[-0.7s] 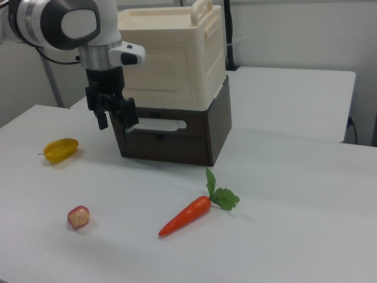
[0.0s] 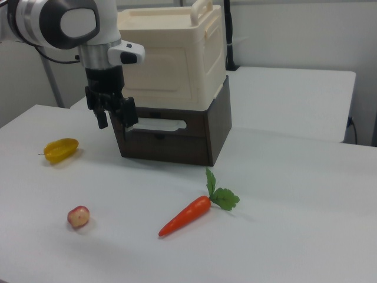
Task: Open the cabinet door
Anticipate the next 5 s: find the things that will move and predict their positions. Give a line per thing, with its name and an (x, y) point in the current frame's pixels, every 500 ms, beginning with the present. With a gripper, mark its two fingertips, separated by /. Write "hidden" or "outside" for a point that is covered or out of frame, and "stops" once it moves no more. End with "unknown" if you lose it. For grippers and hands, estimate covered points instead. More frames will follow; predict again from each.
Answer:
gripper: (127, 139)/(105, 129) (128, 139)/(105, 128) (133, 141)/(108, 130) (131, 137)/(106, 127) (131, 136)/(107, 125) (132, 138)/(107, 127) (135, 135)/(112, 125) (133, 107)/(108, 101) (133, 84)/(108, 80) (127, 81)/(103, 77) (118, 78)/(109, 77)

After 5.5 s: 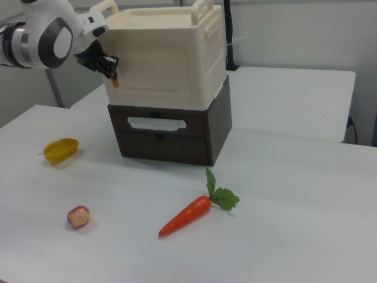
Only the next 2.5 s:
cream cabinet door with orange handle: (149, 73) (152, 76) (155, 79) (158, 82) (162, 84) (165, 86)
gripper: (115, 77)/(111, 77) (113, 81)/(109, 80) (114, 92)/(110, 91) (139, 118)/(117, 112) (141, 125)/(115, 117) (135, 140)/(109, 133)

